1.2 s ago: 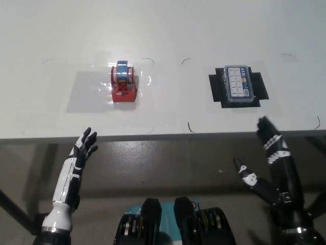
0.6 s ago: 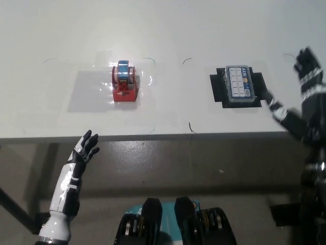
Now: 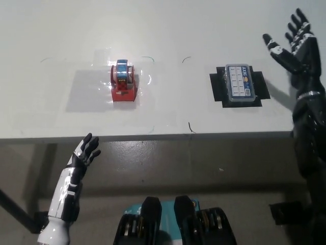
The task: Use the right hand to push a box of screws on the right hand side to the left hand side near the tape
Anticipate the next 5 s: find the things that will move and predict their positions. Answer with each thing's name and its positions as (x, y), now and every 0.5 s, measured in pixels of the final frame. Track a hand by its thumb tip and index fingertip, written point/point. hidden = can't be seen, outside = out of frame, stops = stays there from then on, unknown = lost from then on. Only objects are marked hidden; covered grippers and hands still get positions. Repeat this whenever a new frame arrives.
clear plastic box of screws: (239, 83) (239, 83) (237, 84) (229, 85) (203, 89) (188, 92) (177, 94) (168, 95) (164, 95) stops
left robot hand: (100, 152)/(91, 134) (99, 151)/(90, 133) (99, 151)/(89, 133) (99, 151)/(89, 133) (98, 148)/(88, 130) (98, 148)/(88, 130) (98, 147)/(88, 130) (98, 146)/(89, 128) (99, 143)/(90, 125) stops
right robot hand: (265, 36)/(298, 10) (244, 53)/(275, 38) (239, 64)/(266, 52) (221, 68)/(248, 57) (198, 70)/(224, 62) (185, 69)/(214, 66) (174, 70)/(203, 68) (159, 70)/(190, 65) (144, 66)/(176, 61) (143, 65)/(177, 55) (151, 78)/(189, 56)

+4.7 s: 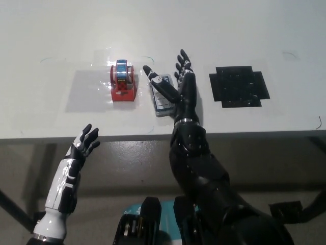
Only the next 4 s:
clear plastic box of screws: (164, 95) (164, 95) (157, 96) (144, 98) (125, 100) stops
red tape dispenser: (123, 82) (123, 82) (123, 82) (116, 81) (101, 81) stops
left robot hand: (99, 143)/(90, 125) (99, 143)/(91, 126) (99, 141)/(91, 123) (100, 138)/(91, 120) (100, 135)/(92, 117) (100, 136)/(92, 117) (100, 137)/(92, 118) (92, 132)/(82, 113) (87, 130)/(76, 110)
right robot hand: (145, 67)/(182, 51) (156, 85)/(194, 59) (148, 84)/(182, 67) (144, 79)/(169, 74) (140, 70)/(156, 71) (187, 65)/(214, 51) (263, 98)/(302, 67) (225, 164)/(252, 116) (202, 204)/(222, 146)

